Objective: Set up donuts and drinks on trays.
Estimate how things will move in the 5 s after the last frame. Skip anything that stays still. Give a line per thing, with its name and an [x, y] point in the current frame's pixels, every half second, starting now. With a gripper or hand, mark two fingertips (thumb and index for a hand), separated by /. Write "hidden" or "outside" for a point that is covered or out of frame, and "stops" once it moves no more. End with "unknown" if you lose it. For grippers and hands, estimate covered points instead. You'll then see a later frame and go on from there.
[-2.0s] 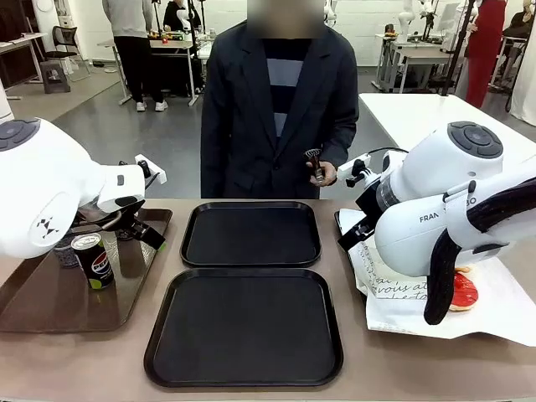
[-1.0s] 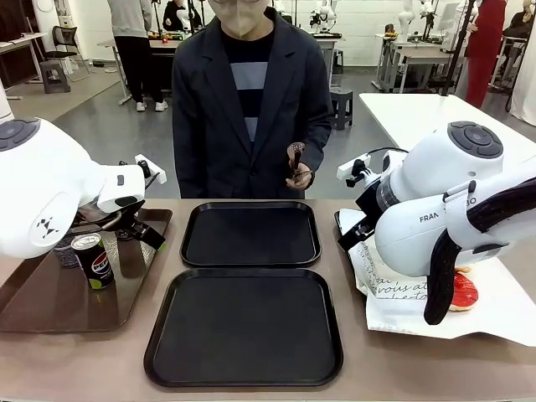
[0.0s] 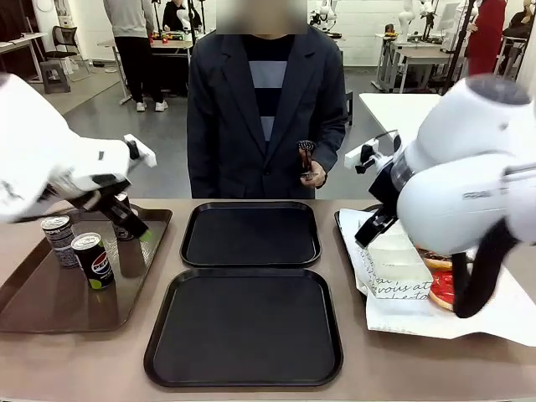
purple-frosted donut: hidden [427, 228] [427, 228] [427, 228] [427, 228] [427, 228] [427, 228] [427, 228] [427, 228] [426, 228] [424, 210]
metal tongs: [307, 161] [306, 161] [305, 161] [303, 160] [302, 160] [300, 164] [300, 168] [361, 170] [404, 180] [439, 193] [440, 190]
hand on the right: [305, 167]/[302, 180] [305, 165]/[301, 179] [304, 165]/[299, 178] [303, 164]/[297, 178] [301, 164]/[295, 177] [300, 164]/[296, 180] [302, 165]/[298, 183] [361, 163]/[368, 178] [401, 171]/[415, 181] [433, 182]/[451, 188] [431, 180]/[448, 186]
robot's left gripper: [149, 240]/[123, 220] [82, 221]/[63, 191] [79, 212]/[59, 197] [21, 167]/[23, 187] outside outside stops
robot's right gripper: [387, 223]/[358, 245] [449, 201]/[419, 241] [465, 202]/[433, 226] outside outside outside outside stops

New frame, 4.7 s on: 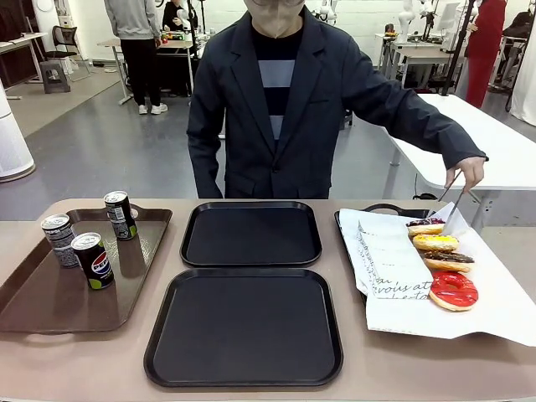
purple-frosted donut: [426, 228] [423, 198] [413, 174] [370, 155] [309, 154] [274, 176] [253, 215] [284, 306] [294, 330] stops
white printed paper box: [384, 230] [384, 230] [378, 228] [328, 213] [263, 196] [256, 203] [259, 230] [289, 323] [295, 344] stops
metal tongs: [452, 198] [432, 185] [409, 175] [372, 164] [335, 156] [315, 159] [302, 162] [317, 167] [321, 165] [312, 163] [301, 163]
hand on the left: outside outside [338, 197]/[339, 208] [313, 196]/[309, 210] [246, 179]/[245, 195] [237, 184]/[238, 200] [235, 209]/[239, 226] [260, 292]/[263, 317] [255, 263]/[247, 283] [229, 177]/[224, 183] outside
hand on the right: [446, 186]/[465, 190] [421, 176]/[437, 183] [395, 168]/[407, 179] [366, 163]/[373, 177] [338, 160]/[344, 173] [323, 162]/[328, 178] [311, 165]/[314, 181] [310, 167]/[311, 182] [311, 165]/[312, 181] [305, 169]/[303, 183] [298, 169]/[296, 185]
robot's left gripper: outside outside outside [30, 219]/[1, 226] [92, 241]/[53, 236] [82, 242]/[44, 240] [87, 244]/[46, 242] [103, 251]/[58, 250] [99, 260]/[54, 260] [101, 262]/[57, 263] [110, 259]/[66, 261]

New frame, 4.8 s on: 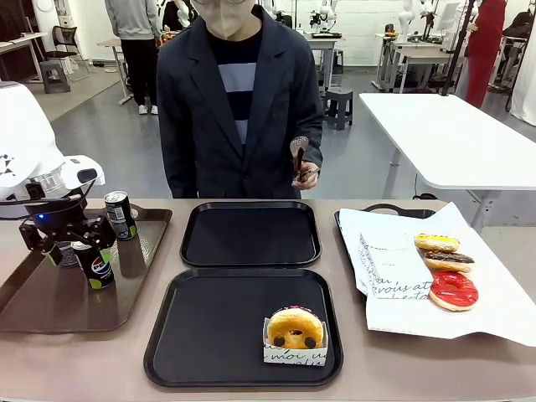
black Pepsi can: [93, 261] [93, 261] [86, 257] [79, 253] [72, 250] [34, 249] [40, 252] [111, 279] [169, 297] [215, 315] [214, 316]
yellow-frosted donut: [436, 244] [436, 244] [435, 244] [434, 244] [433, 244] [437, 230] [414, 182] [332, 150] [293, 164] [262, 176] [255, 180]
white printed paper box: [388, 247] [388, 247] [388, 247] [388, 247] [388, 247] [388, 247] [381, 235] [282, 198] [271, 193] [261, 190] [256, 190]
metal tongs: [301, 162] [301, 165] [358, 180] [415, 194] [472, 209] [465, 202] [427, 172] [358, 150] [327, 157] [302, 163] [307, 154]
hand on the left: outside outside outside outside [265, 184]/[265, 196] [362, 223]/[352, 235] [358, 229]/[358, 242] [264, 182]/[267, 195] [253, 176]/[255, 189] [244, 173]/[245, 185] [238, 173]/[240, 185]
hand on the right: [297, 168]/[295, 183] [298, 171]/[297, 187] [357, 179]/[361, 194] [415, 186]/[424, 201] [474, 194]/[487, 208] [466, 185]/[483, 193] [421, 162]/[438, 172] [367, 147]/[374, 160] [337, 155]/[343, 163] [312, 162]/[319, 165] [313, 160]/[316, 177]
robot's left gripper: [105, 261]/[62, 262] [115, 256]/[74, 258] [105, 258]/[96, 258] [106, 257]/[97, 257] [90, 248]/[62, 245] [48, 243]/[15, 238] [55, 248]/[23, 243] [121, 275]/[94, 265] [211, 301]/[187, 286] [228, 317]/[206, 302] [227, 323]/[205, 305]

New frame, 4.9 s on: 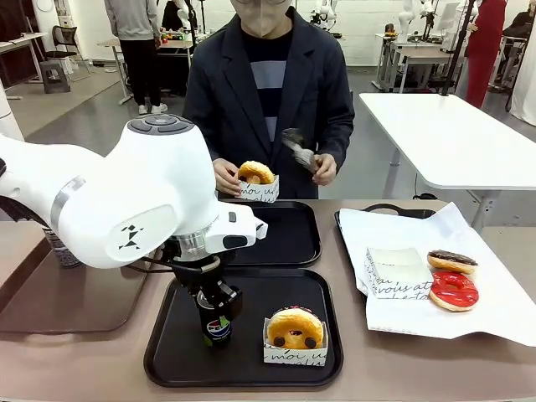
yellow-frosted donut: [255, 178] [254, 187] [284, 229] [287, 234] stops
white printed paper box: [256, 188] [257, 197] [286, 237] stops
metal tongs: [303, 153] [324, 157] [328, 156] [325, 157] [306, 157] [293, 156] [297, 157] [335, 166] [432, 192] [485, 220] [484, 229]
hand on the left: [239, 172]/[240, 183] [236, 180]/[240, 193] [265, 223]/[272, 237] [255, 214]/[253, 227] outside outside outside outside outside outside outside
hand on the right: [312, 159]/[316, 176] [315, 162]/[315, 181] [317, 160]/[319, 178] [315, 162]/[317, 179] [301, 166]/[301, 182] [291, 168]/[290, 183] [299, 168]/[299, 184] [338, 169]/[347, 184] [429, 181]/[450, 190] [481, 204]/[507, 213] [483, 214]/[508, 223]
robot's left gripper: [230, 324]/[201, 301] [230, 319]/[197, 292] [197, 296]/[163, 265] [133, 274]/[99, 243] [86, 252]/[53, 233] [100, 256]/[67, 233] [99, 256]/[66, 233] [99, 256]/[66, 233] [93, 213]/[57, 201] [95, 204]/[59, 196] [77, 215]/[40, 208]

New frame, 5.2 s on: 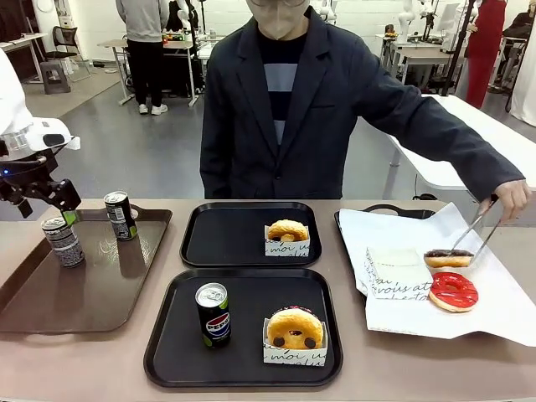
black Pepsi can: [64, 241] [64, 241] [64, 241] [65, 241] [69, 241] [65, 234] [41, 220] [45, 224] [172, 212] [248, 230] [244, 228]
chocolate-frosted donut: [449, 259] [417, 201] [389, 176] [386, 166] [382, 160] [366, 149] [323, 142] [250, 147] [240, 170] hidden [265, 194]
white printed paper box: [394, 264] [394, 264] [394, 264] [394, 264] [389, 253] [341, 206] [238, 184] [240, 184] [242, 185] hidden [267, 204]
metal tongs: [479, 229] [424, 194] [381, 182] [374, 177] [371, 173] [362, 167] [339, 159] [290, 152] [282, 162] [297, 156] [332, 152]
hand on the left: outside outside [240, 163]/[240, 175] [332, 192]/[333, 204] [369, 232]/[367, 247] [323, 187]/[324, 210] [223, 167]/[222, 183] [229, 168]/[225, 182] [225, 163]/[226, 179] [224, 166]/[226, 180] [247, 189]/[251, 204]
hand on the right: [479, 214]/[503, 222] [422, 182]/[440, 193] [374, 178]/[382, 188] [368, 174]/[375, 187] [365, 172]/[370, 185] [357, 167]/[361, 181] [338, 161]/[339, 174] [297, 152]/[301, 162] [292, 158]/[298, 163] [304, 156]/[308, 172] [323, 156]/[327, 173]
robot's left gripper: [70, 221]/[31, 215] [71, 235]/[32, 230] [78, 242]/[40, 237] [71, 245]/[62, 244] [71, 245]/[64, 244] [79, 238]/[55, 235] [49, 225]/[23, 218] [56, 228]/[31, 221] [183, 215]/[158, 209] [260, 236]/[235, 229] [259, 236]/[234, 229]

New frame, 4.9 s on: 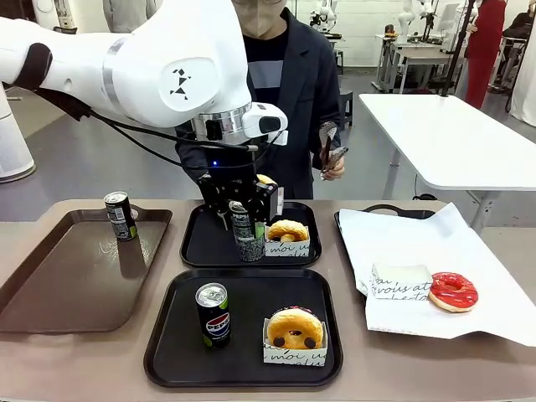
black Pepsi can: [247, 231] [231, 218] [218, 215] [142, 211] [81, 223] [144, 231] [208, 239] [211, 236] [209, 232] [162, 239] [125, 247]
chocolate-frosted donut: [260, 191] [282, 209] stops
white printed paper box: [263, 201] [284, 214] stops
white printed paper box: [401, 282] [401, 282] [401, 282] [401, 282] [401, 282] [401, 282] [401, 282] [401, 282] [363, 228] [271, 179] [230, 166]
metal tongs: [330, 152] [338, 152] [334, 152] [323, 153] [314, 152] [328, 152] [343, 152] [356, 151] [376, 162] [416, 206] [442, 242]
hand on the left: [242, 186]/[245, 201] [265, 203]/[272, 215] [265, 206]/[270, 218] [215, 184]/[211, 191] outside outside [291, 175]/[290, 184] [359, 249]/[354, 263] [345, 224]/[344, 240] [255, 169]/[255, 184] [217, 154]/[215, 168]
hand on the right: [322, 157]/[326, 173] [327, 155]/[332, 173] [324, 155]/[329, 172] [314, 157]/[320, 174] [308, 160]/[311, 175] [318, 158]/[323, 173] [327, 156]/[334, 172] [339, 152]/[346, 167] [357, 158]/[366, 172] [395, 185]/[407, 197] [425, 216]/[438, 222]
robot's left gripper: [260, 236]/[235, 229] [242, 222]/[219, 217] [229, 219]/[207, 214] [130, 216]/[109, 206] [79, 226]/[58, 217] [132, 235]/[112, 226] [218, 243]/[197, 238] [224, 243]/[205, 237] [218, 237]/[199, 230] [185, 245]/[165, 236] [125, 256]/[105, 244]

